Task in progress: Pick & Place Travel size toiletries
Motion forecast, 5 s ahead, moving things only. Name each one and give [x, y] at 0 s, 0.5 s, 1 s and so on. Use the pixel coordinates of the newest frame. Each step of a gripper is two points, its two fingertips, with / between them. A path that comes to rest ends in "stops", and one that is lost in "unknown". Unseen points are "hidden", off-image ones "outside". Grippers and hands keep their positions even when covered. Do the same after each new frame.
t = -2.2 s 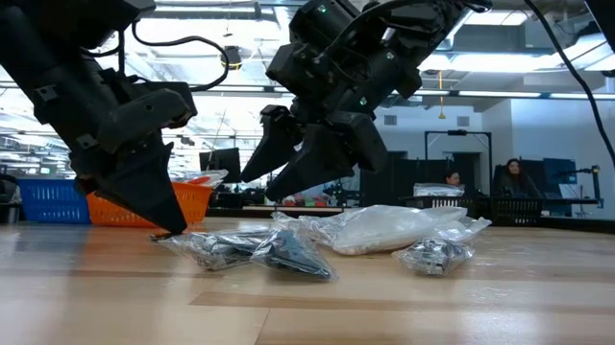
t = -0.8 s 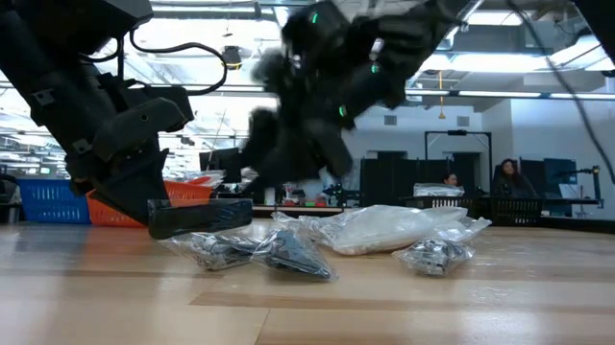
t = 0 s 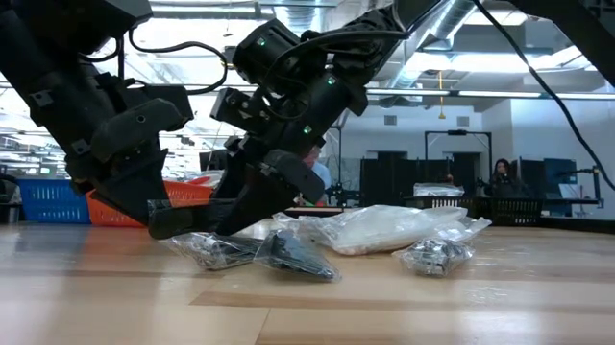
black comb in clear wrapper: [201, 218] [202, 218] [212, 218] [223, 218] [241, 180] [260, 132] [302, 101] [358, 82] [416, 75] [468, 119] [478, 150]
robot's left gripper: [163, 250]/[163, 250] [165, 250]/[165, 250] [169, 244]/[169, 244] [182, 171]/[182, 171] [187, 151]/[187, 151] [189, 148]/[189, 147] [186, 145]/[186, 144] [182, 142]/[183, 142] [179, 138]/[180, 138] [182, 133]/[182, 133] [183, 131]/[183, 131]
robot's right gripper: [223, 240]/[211, 223] [224, 240]/[216, 230] [225, 240]/[222, 237] [235, 232]/[234, 230] [241, 205]/[241, 204] [263, 140]/[263, 140] [304, 116]/[303, 116] [366, 90]/[366, 91] [420, 75]/[420, 75] [474, 128]/[475, 128] [482, 157]/[483, 157]

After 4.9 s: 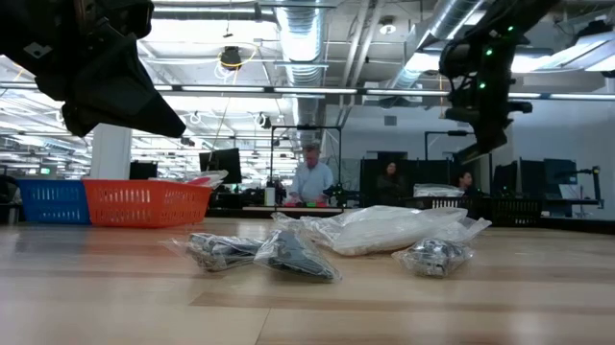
white vanity pack: [377, 230] [377, 230] [377, 230] [377, 230] [377, 230] [377, 230] [377, 230] [377, 230] [370, 230] [356, 230] [319, 227]
black comb in clear wrapper: [295, 256] [295, 256] [295, 256] [295, 256] [295, 256] [295, 256] [295, 256] [295, 256] [302, 257] [311, 257] [321, 256]
robot's left gripper: [183, 132]/[183, 131] [182, 130]/[182, 130] [183, 129]/[183, 129] [183, 128]/[183, 128] [184, 128]/[184, 128] [184, 127]/[184, 127] [194, 108]/[194, 107] [286, 150]/[286, 150] [335, 177]/[335, 177] [341, 239]/[341, 239] [305, 190]/[305, 190]
robot's right gripper: [483, 153]/[484, 153] [489, 187]/[490, 186] [506, 202]/[509, 199] [482, 180]/[493, 172] [447, 158]/[453, 153] [417, 145]/[420, 142] [399, 131]/[400, 131] [395, 125]/[393, 126] [407, 159]/[406, 158] [379, 142]/[378, 142] [380, 147]/[379, 147]

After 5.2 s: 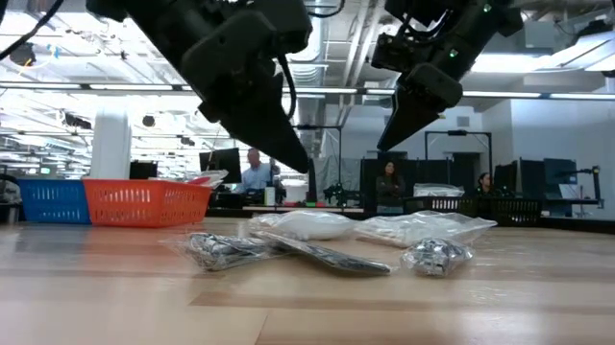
white vanity pack: [304, 226] [303, 226] [304, 224] [318, 160] [325, 73] [277, 65] [278, 73] [285, 102] [295, 96] [305, 90] [322, 100]
robot's left gripper: [309, 171]/[309, 171] [315, 218]/[319, 235] [299, 231]/[301, 239] [313, 184]/[313, 184] [324, 33]/[324, 33] [274, 34]/[274, 34] [265, 55]/[265, 55] [282, 68]/[282, 68] [293, 63]/[293, 63] [299, 56]/[299, 56] [301, 52]/[301, 52]
robot's right gripper: [380, 150]/[379, 150] [379, 150]/[378, 149] [380, 150]/[379, 149] [373, 139]/[370, 139] [362, 57]/[357, 59] [335, 9]/[327, 14] [324, 36]/[317, 37] [325, 44]/[316, 46] [335, 45]/[318, 50] [330, 54]/[319, 57] [326, 57]/[325, 57]

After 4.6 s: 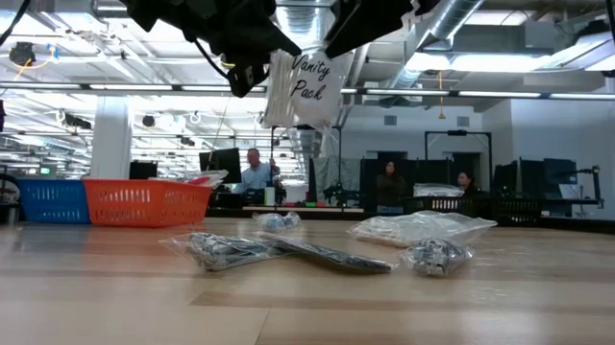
white vanity pack: [307, 89] [325, 103] [344, 117] [377, 128] [414, 151] [427, 181] [438, 184] [442, 187] [441, 189] [442, 192] [445, 194]
robot's left gripper: [300, 55]/[300, 55] [302, 51]/[302, 49] [294, 8]/[293, 0] [292, 2]/outside outside outside outside stops
robot's right gripper: [329, 56]/[320, 59] [326, 57]/[325, 58] [342, 86]/[342, 86] [393, 108]/[393, 108] [418, 135]/[418, 135] [439, 159]/[439, 159] [448, 165]/[448, 165] [449, 191]/[449, 191] [447, 181]/[447, 181] [441, 180]/[443, 180] [446, 183]/[450, 182]

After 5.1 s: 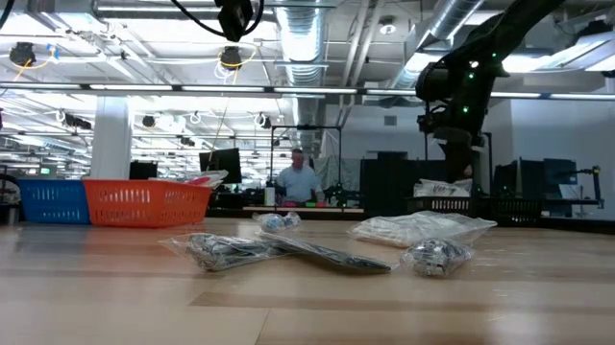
robot's right gripper: [447, 183]/[450, 182] [448, 179]/[448, 179] [442, 171]/[442, 171] [460, 194]/[460, 194] [457, 199]/[457, 199] [456, 204]/[456, 204] [448, 200]/[448, 200] [451, 196]/[451, 196] [450, 199]/[450, 199] [445, 190]/[445, 190] [410, 177]/[410, 177]

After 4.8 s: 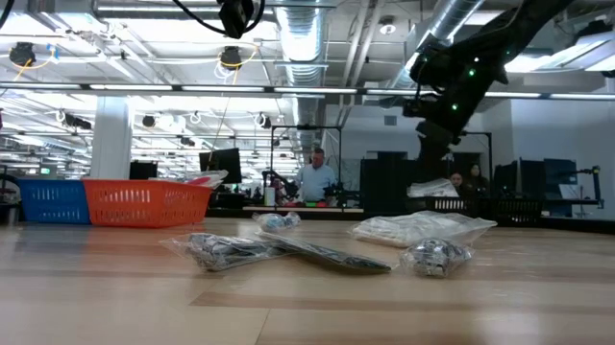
blue and white toiletry packet: [277, 221] [277, 221] [277, 221] [277, 221] [277, 221] [277, 221] [277, 221] [277, 221] [266, 224] [231, 220] [231, 220]
robot's left gripper: outside outside outside outside outside outside outside outside outside outside [251, 99]/[251, 99]
robot's right gripper: [415, 175]/[415, 175] [391, 165]/[391, 165] [355, 116]/[355, 116] [337, 132]/[335, 133] [305, 165]/[304, 164] [302, 200]/[302, 200] [292, 200]/[287, 195] [294, 202]/[284, 192] [290, 222]/[281, 212] [291, 227]/[282, 216] [311, 191]/[311, 190]

